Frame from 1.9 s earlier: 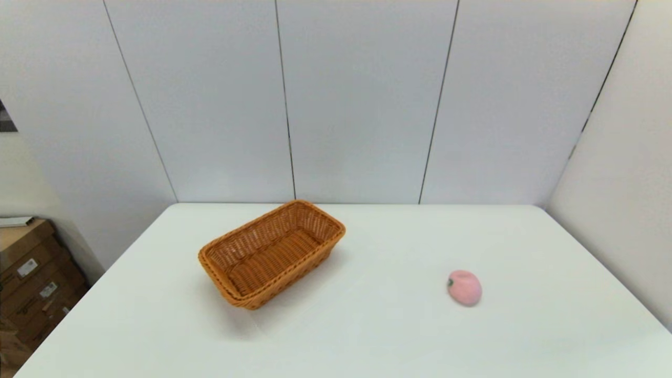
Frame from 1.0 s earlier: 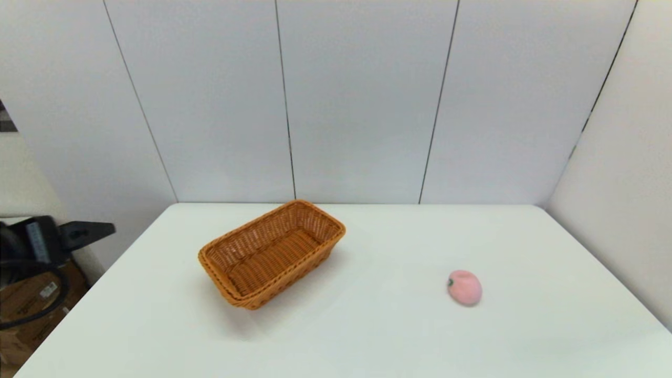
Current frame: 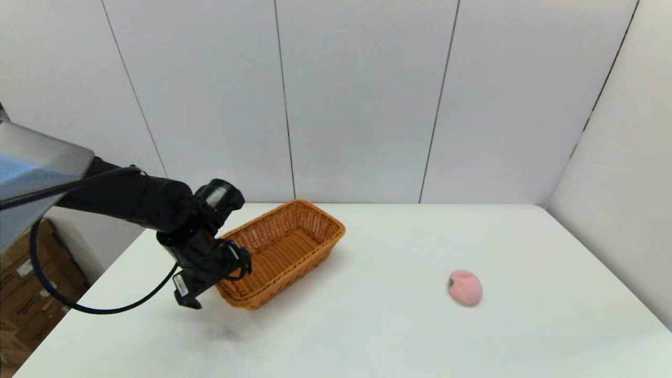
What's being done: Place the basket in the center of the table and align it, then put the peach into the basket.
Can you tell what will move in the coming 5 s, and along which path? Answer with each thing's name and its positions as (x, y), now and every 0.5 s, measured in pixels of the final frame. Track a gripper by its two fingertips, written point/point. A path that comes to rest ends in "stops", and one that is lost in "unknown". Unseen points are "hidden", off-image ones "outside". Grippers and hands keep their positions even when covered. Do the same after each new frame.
brown wicker basket: (273, 254) (278, 252) (283, 250) (299, 253) (337, 265) (350, 299) (350, 307) stops
robot's left gripper: (204, 302)/(249, 270) (212, 303)/(242, 280) (233, 287)/(238, 282) (248, 271)/(253, 266) (267, 283)/(272, 279) (280, 306)/(286, 304) (276, 312)/(289, 308) (256, 298)/(289, 287) (173, 262)/(215, 245) (94, 226)/(155, 208) outside/(40, 213)

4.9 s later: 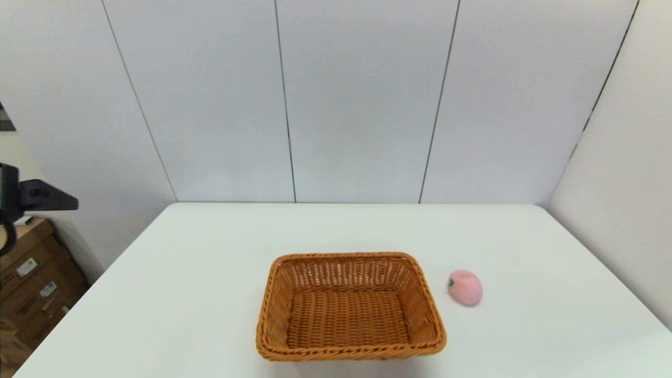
robot's left gripper: outside/(75, 198) outside outside outside outside stops
robot's right gripper: outside outside outside outside outside outside (579, 280)/(645, 282) (462, 264)/(514, 266) (457, 274)/(506, 277) (453, 290)/(501, 293) (456, 294)/(481, 295)

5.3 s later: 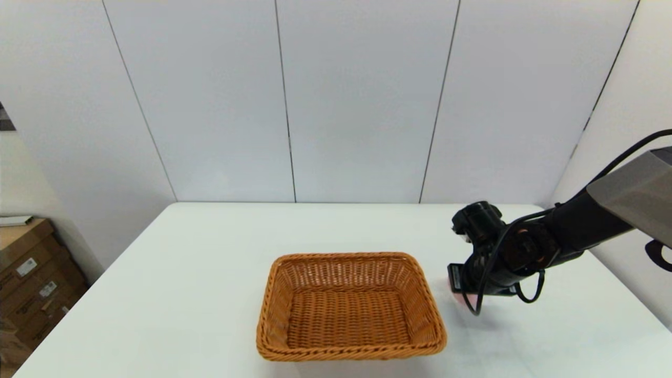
pink peach: (465, 288) (467, 277) (464, 240) (423, 252) (395, 279) (387, 311) (386, 327) stops
robot's right gripper: (465, 296)/(467, 296) (466, 283)/(468, 283) (463, 249)/(465, 250) (422, 256)/(424, 256) (381, 294)/(383, 293) (362, 309)/(388, 302) (364, 283)/(405, 279) (426, 227)/(466, 240) (509, 212)/(547, 236) (543, 207)/(576, 238) (638, 268)/(640, 288)

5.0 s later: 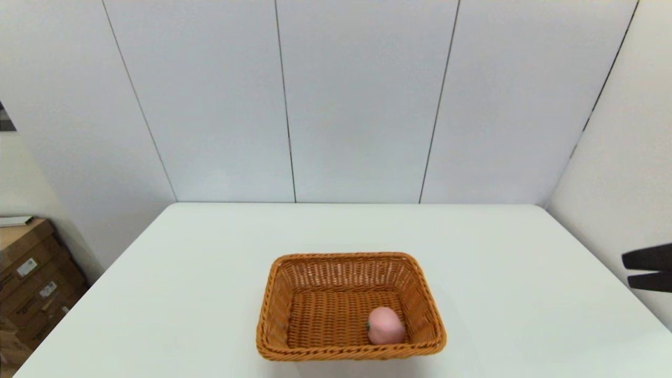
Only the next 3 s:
robot's right gripper: (638, 268)/(640, 288) outside outside outside outside outside outside

